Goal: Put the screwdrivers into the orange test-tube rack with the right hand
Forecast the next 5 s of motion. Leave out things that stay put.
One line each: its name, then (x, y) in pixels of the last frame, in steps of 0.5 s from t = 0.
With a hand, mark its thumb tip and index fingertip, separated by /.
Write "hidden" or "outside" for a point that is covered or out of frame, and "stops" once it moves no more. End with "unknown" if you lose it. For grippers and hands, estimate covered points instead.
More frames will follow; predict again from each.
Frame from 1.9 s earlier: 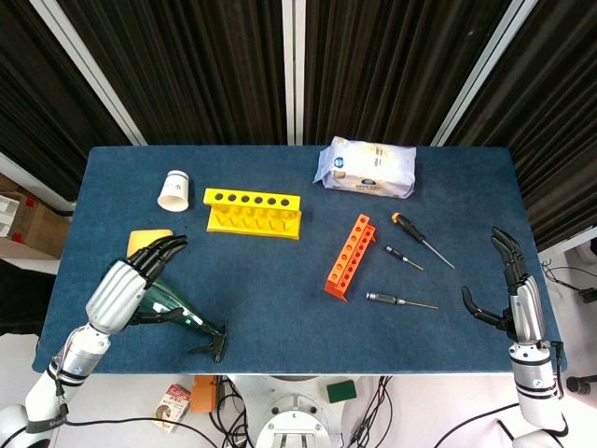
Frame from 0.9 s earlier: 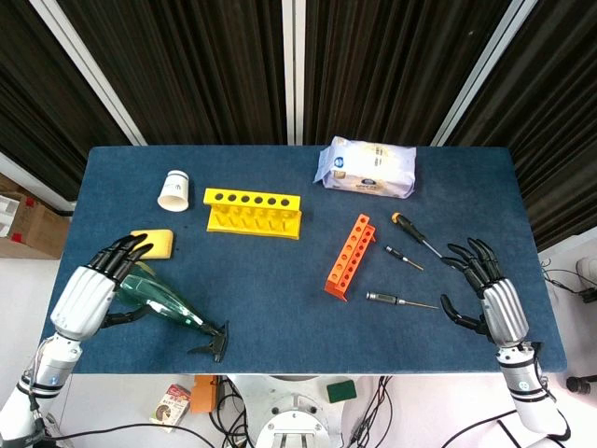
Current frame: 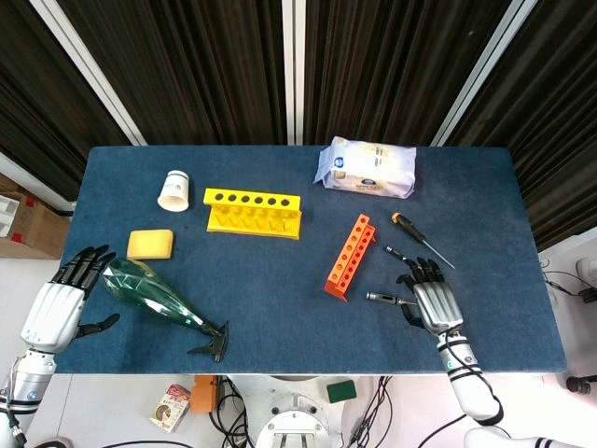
gray-handled screwdriver with silver cap: (396, 301) (396, 301) (396, 300) (395, 297) (387, 279) (373, 248) (361, 228) (355, 224) (349, 224) (352, 227) (354, 231)
right robot hand: (403, 303)/(396, 281) (391, 303)/(385, 287) (386, 303)/(383, 291) (383, 298)/(381, 289) (382, 280)/(379, 271) (371, 250)/(372, 237) (360, 230)/(363, 214) (357, 227)/(358, 210) (351, 228)/(353, 211) (354, 230)/(356, 214) (357, 234)/(359, 218)

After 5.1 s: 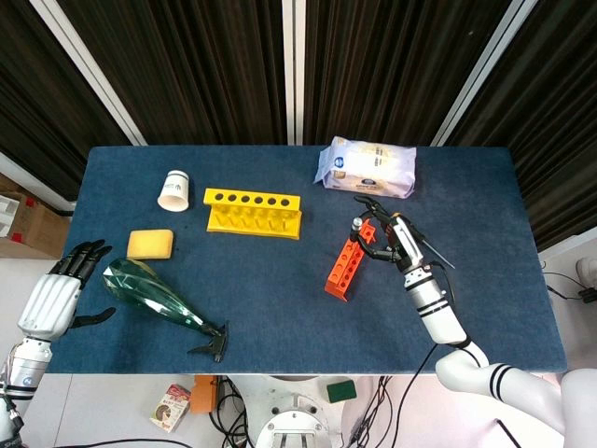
right robot hand: (357, 234)/(360, 218) (359, 238)/(363, 223) (358, 242)/(361, 227) (357, 247)/(355, 225) (362, 249)/(364, 208) (391, 245)/(398, 198) (420, 246)/(424, 207) (417, 256)/(419, 228) (407, 259)/(406, 240) (398, 260)/(396, 246) (396, 260)/(394, 251)

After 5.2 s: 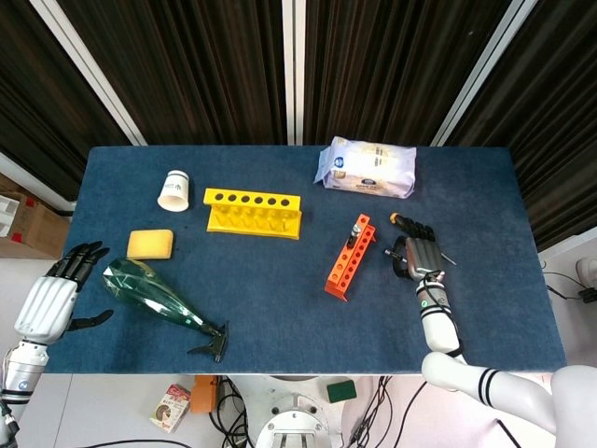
small black screwdriver: (401, 259) (401, 259) (401, 257) (396, 241) (386, 217) (368, 203) (360, 205) (362, 203) (363, 203) stops
right robot hand: (396, 259)/(394, 252) (395, 260)/(394, 254) (397, 258)/(394, 251) (393, 242)/(391, 233) (385, 218)/(384, 208) (368, 204)/(368, 195) (359, 206)/(360, 196) (361, 204)/(362, 194) (362, 204)/(364, 194) (366, 205)/(368, 194) (367, 206)/(369, 196)

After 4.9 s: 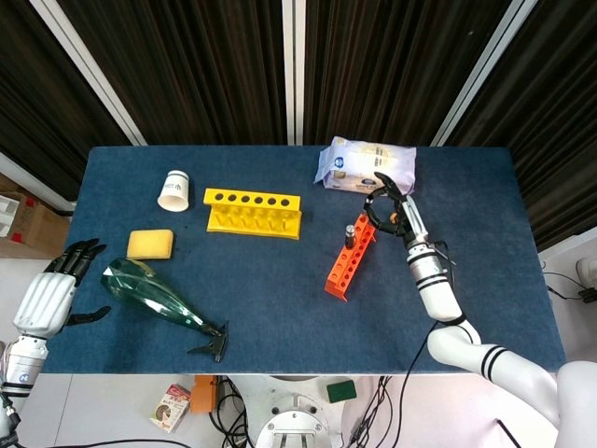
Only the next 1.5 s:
small black screwdriver: (368, 204) (366, 207) (364, 211) (364, 217)
right robot hand: (368, 205)/(369, 195) (366, 208)/(368, 199) (363, 213)/(368, 198) (362, 223)/(382, 185)

